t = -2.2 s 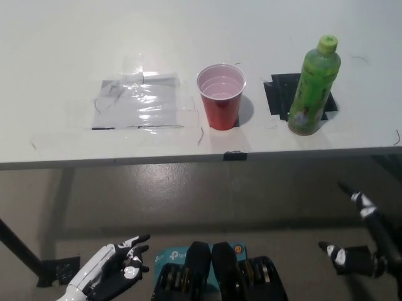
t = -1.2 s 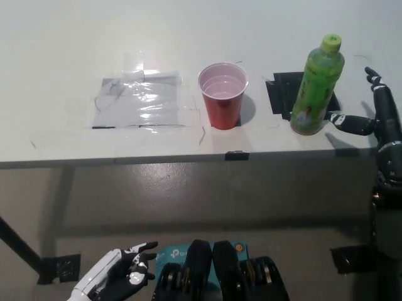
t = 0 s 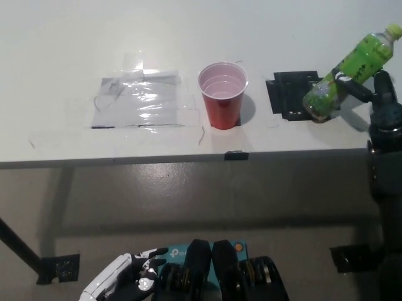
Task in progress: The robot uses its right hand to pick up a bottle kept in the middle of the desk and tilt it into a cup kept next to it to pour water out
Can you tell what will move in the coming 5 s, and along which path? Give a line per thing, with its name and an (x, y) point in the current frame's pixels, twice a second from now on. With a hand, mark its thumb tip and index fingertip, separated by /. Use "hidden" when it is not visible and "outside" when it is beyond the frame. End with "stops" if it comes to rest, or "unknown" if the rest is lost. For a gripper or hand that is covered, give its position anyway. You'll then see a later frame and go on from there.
green tea bottle: (349, 76) (320, 68) (325, 64) (321, 57) (291, 66) (281, 82) (299, 81) (292, 79) (290, 66) (285, 52) (291, 34)
left robot hand: (166, 261)/(168, 250) (173, 262)/(176, 251) (172, 262)/(176, 251) (172, 262)/(176, 252) (172, 263)/(176, 253) (172, 263)/(176, 253) (172, 262)/(176, 252) (171, 260)/(175, 251) stops
right robot hand: (333, 70)/(366, 65) (297, 71)/(327, 62) (307, 58)/(334, 50) (304, 52)/(329, 43) (274, 67)/(293, 48) (268, 90)/(276, 58) (296, 94)/(294, 60) (290, 93)/(285, 60) (292, 81)/(283, 48) (290, 69)/(278, 34) (297, 52)/(283, 20)

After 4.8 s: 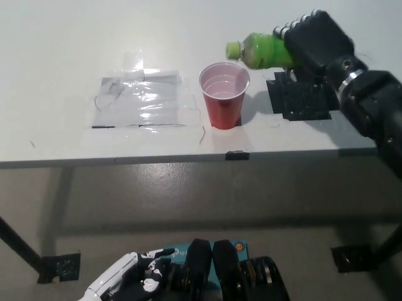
green tea bottle: (283, 51) (304, 9) (291, 19) (289, 25) (266, 36) (265, 37) (261, 46) (265, 55) (289, 50) (293, 73) (300, 89)
right robot hand: (288, 68)/(274, 34) (311, 26)/(296, 0) (292, 36)/(272, 5) (290, 41)/(267, 13) (268, 53)/(241, 29) (266, 52)/(239, 31) (263, 62)/(242, 37) (263, 68)/(258, 37) (276, 54)/(289, 32) (277, 76)/(298, 56) (284, 91)/(308, 76)

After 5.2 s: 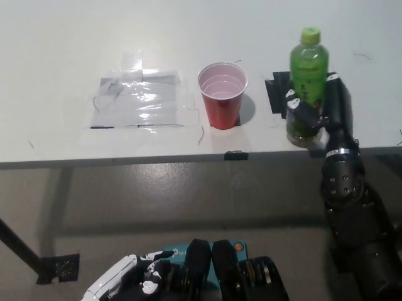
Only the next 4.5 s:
green tea bottle: (307, 88) (337, 55) (325, 65) (324, 87) (318, 94) (315, 91) (322, 96) (324, 103) (317, 108) (312, 108)
right robot hand: (290, 90)/(316, 77) (321, 43)/(353, 47) (307, 56)/(339, 59) (307, 82)/(336, 80) (297, 108)/(337, 68) (289, 116)/(335, 66) (298, 136)/(345, 87) (304, 159)/(348, 107) (303, 195)/(341, 143) (307, 233)/(342, 184)

